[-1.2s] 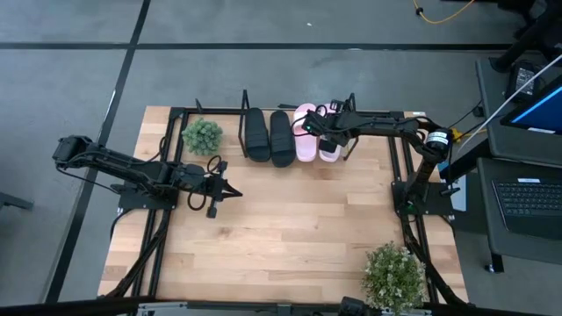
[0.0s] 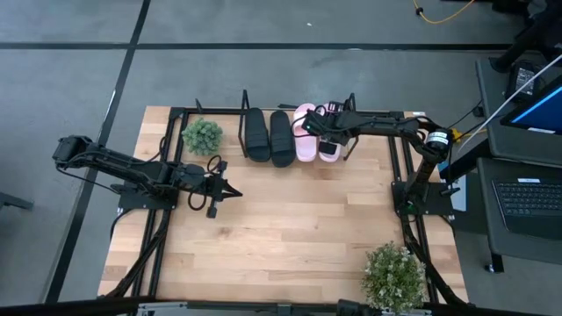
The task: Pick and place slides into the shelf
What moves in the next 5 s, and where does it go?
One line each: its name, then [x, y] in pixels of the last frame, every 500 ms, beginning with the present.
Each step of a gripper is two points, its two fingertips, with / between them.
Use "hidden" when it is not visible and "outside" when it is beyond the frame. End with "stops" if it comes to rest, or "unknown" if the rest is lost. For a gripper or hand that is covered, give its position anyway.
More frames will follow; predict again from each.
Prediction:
robot's left gripper: [243, 196]/[243, 196] [243, 196]/[243, 196] [243, 196]/[243, 196] [243, 194]/[243, 194] [235, 183]/[235, 183] [219, 168]/[219, 168] stops
robot's right gripper: [329, 129]/[331, 120] [328, 131]/[329, 120] [314, 126]/[318, 115] [307, 132]/[307, 131] [292, 150]/[292, 150] [306, 167]/[306, 166] [312, 180]/[312, 179] [318, 183]/[318, 181] [333, 181]/[333, 180] stops

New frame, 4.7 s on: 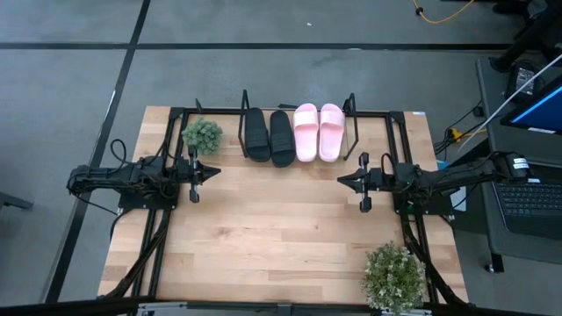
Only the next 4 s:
robot's right gripper: [337, 180]/[337, 179] [338, 179]/[338, 178] [348, 183]/[348, 182] [351, 190]/[351, 189] stops

